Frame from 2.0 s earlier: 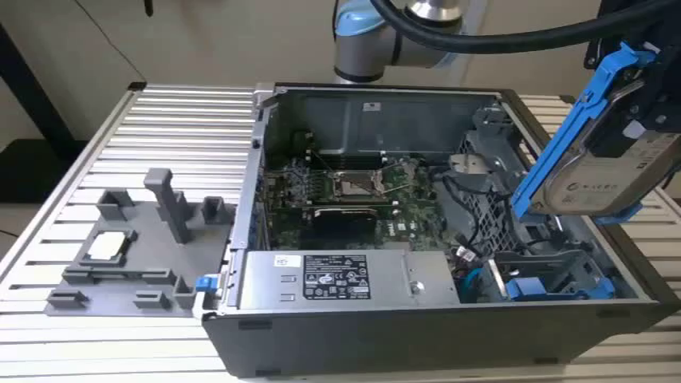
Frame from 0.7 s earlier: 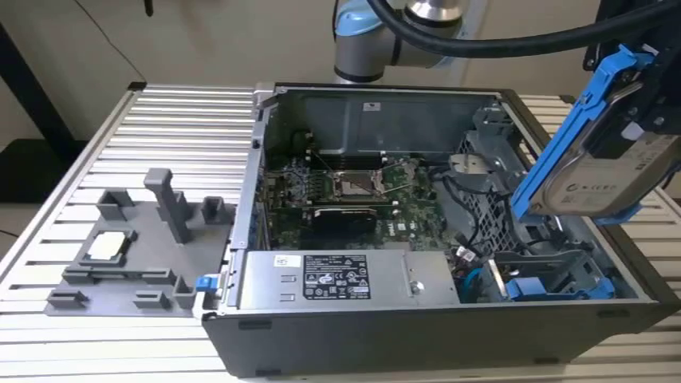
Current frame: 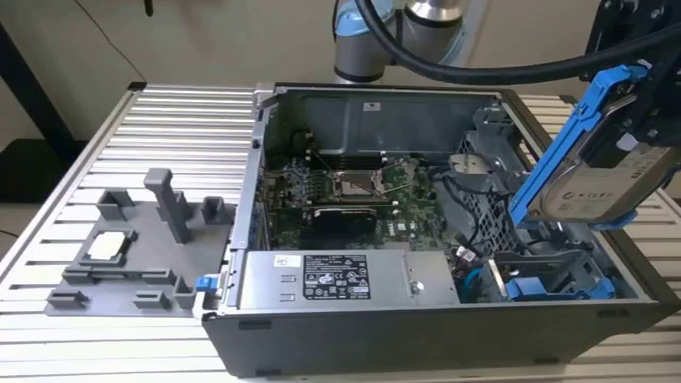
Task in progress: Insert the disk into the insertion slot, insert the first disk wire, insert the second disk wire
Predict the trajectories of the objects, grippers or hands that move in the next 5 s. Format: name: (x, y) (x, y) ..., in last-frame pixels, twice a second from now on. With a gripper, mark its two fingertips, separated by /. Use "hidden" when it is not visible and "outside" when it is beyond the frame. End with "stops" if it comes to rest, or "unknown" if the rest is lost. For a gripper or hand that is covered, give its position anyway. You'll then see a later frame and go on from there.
hard disk in blue caddy: (619, 155) (619, 163) (619, 171) (618, 179) (616, 187) (612, 195) (605, 205) (601, 212) (596, 217) (593, 220) (592, 224)
gripper: (582, 144)/(598, 162) (581, 151)/(597, 170) (581, 159)/(597, 178) (581, 166)/(597, 186) (581, 176)/(597, 195) (578, 184)/(593, 204) (574, 191)/(589, 211) (569, 198)/(583, 218) (565, 203)/(579, 223) (562, 207)/(576, 227) (561, 209)/(575, 229)

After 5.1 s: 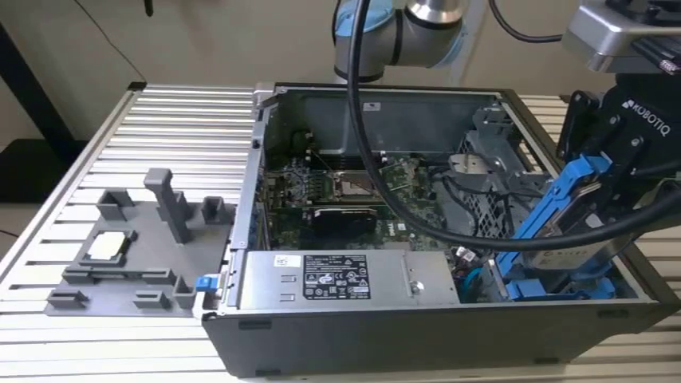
hard disk in blue caddy: (592, 224) (591, 226) (589, 228) (585, 233) (581, 238) (576, 243) (572, 248) (568, 254) (564, 259) (551, 270) (538, 282)
gripper: (561, 210)/(575, 230) (561, 211)/(574, 231) (560, 212)/(573, 232) (557, 216)/(570, 236) (553, 222)/(565, 241) (549, 227)/(561, 247) (545, 233)/(556, 252) (541, 238)/(552, 257) (538, 242)/(549, 261) stops

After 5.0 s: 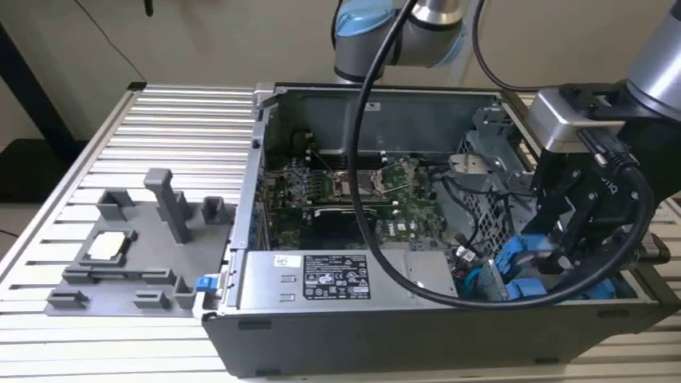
hard disk in blue caddy: (538, 282) (530, 293) stops
gripper: (536, 239)/(550, 265) (539, 231)/(557, 262) (549, 217)/(569, 249) (554, 211)/(575, 243) (565, 207)/(586, 239) (576, 205)/(598, 236) (572, 203)/(596, 234) (569, 200)/(593, 230) (566, 197)/(589, 227) stops

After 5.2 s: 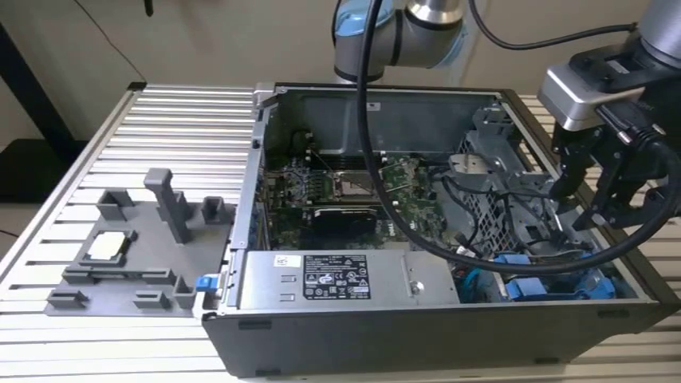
gripper: (562, 193)/(584, 222) (561, 193)/(584, 222) (564, 193)/(587, 222) (564, 193)/(587, 222) (567, 197)/(584, 219) (572, 204)/(579, 212) (573, 204)/(579, 212) (573, 204)/(579, 212) (577, 209)/(583, 216) (576, 214)/(582, 221) (575, 218)/(580, 226)

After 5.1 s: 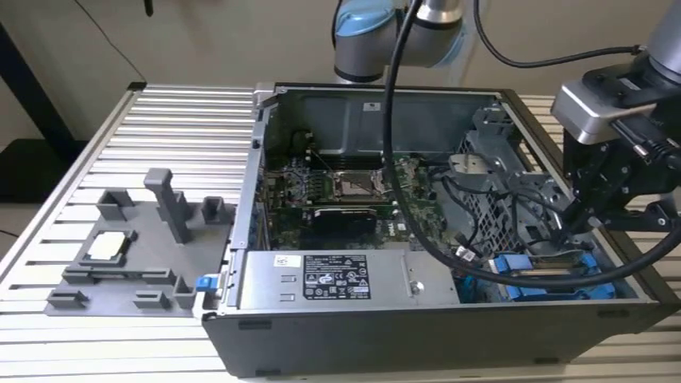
gripper: (574, 219)/(580, 226) (572, 220)/(577, 227) (571, 224)/(576, 231) (572, 226)/(577, 233) (575, 226)/(580, 233) (574, 228)/(580, 236) (576, 233)/(581, 240) (576, 233)/(581, 240) (575, 235)/(580, 242) (574, 238)/(579, 245) (573, 240)/(578, 247)

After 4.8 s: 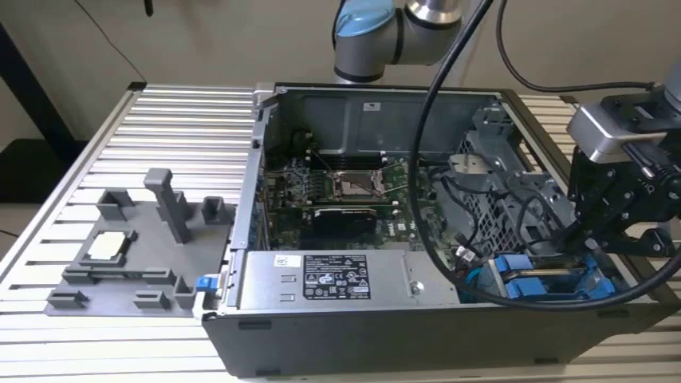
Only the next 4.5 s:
gripper: (573, 239)/(578, 247) (573, 242)/(577, 249) (572, 244)/(577, 251) (572, 245)/(576, 252) (571, 246)/(576, 253) (571, 247)/(575, 254) (570, 248)/(574, 255) (568, 250)/(573, 258) stops

